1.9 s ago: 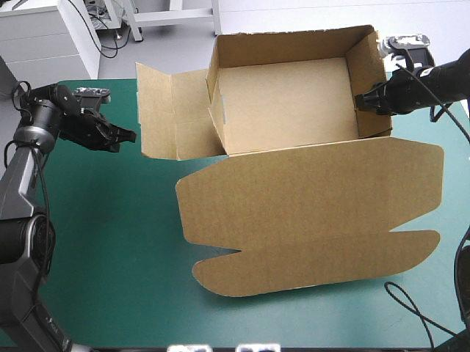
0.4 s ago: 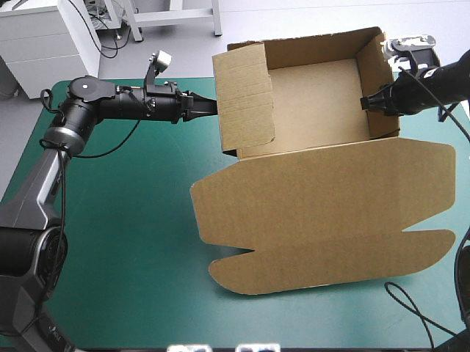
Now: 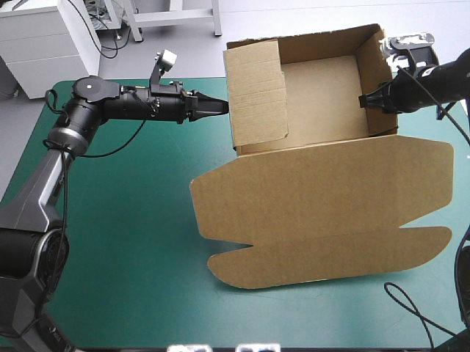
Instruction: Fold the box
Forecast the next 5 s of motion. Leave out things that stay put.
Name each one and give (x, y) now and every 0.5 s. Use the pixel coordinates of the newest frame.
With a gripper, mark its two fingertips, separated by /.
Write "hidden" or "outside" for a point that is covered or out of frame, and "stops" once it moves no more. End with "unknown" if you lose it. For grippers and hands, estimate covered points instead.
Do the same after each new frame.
brown cardboard box: (319, 164) (319, 163) (311, 160) (297, 155) (290, 155) (284, 164) (277, 172) (270, 186) (263, 208) (264, 213) (265, 218)
left gripper: (228, 106)/(228, 109) (236, 104)/(236, 107) (238, 104)/(234, 107) (232, 104)/(221, 109) (230, 105)/(215, 113) (231, 110)/(213, 118) (233, 115)/(211, 123) (235, 125)/(214, 132) (239, 143)/(224, 148) (239, 149)/(224, 155) (239, 153)/(223, 161)
right gripper: (359, 101)/(366, 107) (358, 101)/(365, 106) (348, 100)/(359, 104) (333, 96)/(350, 101) (330, 95)/(347, 102) (326, 101)/(343, 109) (322, 107)/(338, 117) (312, 121)/(330, 133) (295, 145)/(316, 157) (293, 149)/(312, 161) (291, 152)/(307, 164)

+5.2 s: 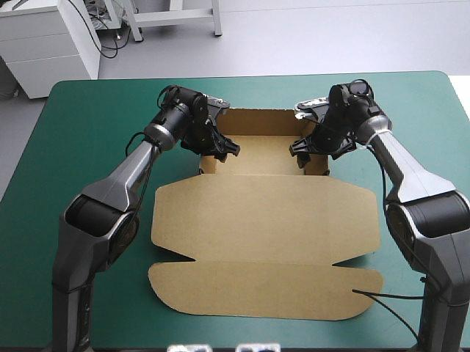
brown cardboard box: (265, 218) (265, 218) (265, 218) (265, 218) (283, 212) (325, 199) (367, 185) (393, 184) (402, 186) stops
left gripper: (239, 151)/(222, 159) (218, 142)/(202, 147) (183, 138)/(167, 138) (146, 220)/(133, 212) (132, 274)/(120, 262) (127, 277)/(113, 266) (122, 280)/(107, 269) (120, 282)/(104, 271) (120, 282)/(104, 271) (123, 276)/(106, 254) (126, 278)/(109, 244)
right gripper: (291, 150)/(301, 165) (294, 142)/(303, 156) (298, 134)/(309, 147) (297, 136)/(307, 149) (311, 135)/(324, 148) (353, 122)/(371, 136) (395, 109)/(418, 124) (428, 111)/(449, 128) (448, 106)/(453, 122) (411, 82)/(418, 84) (368, 144)/(378, 121)

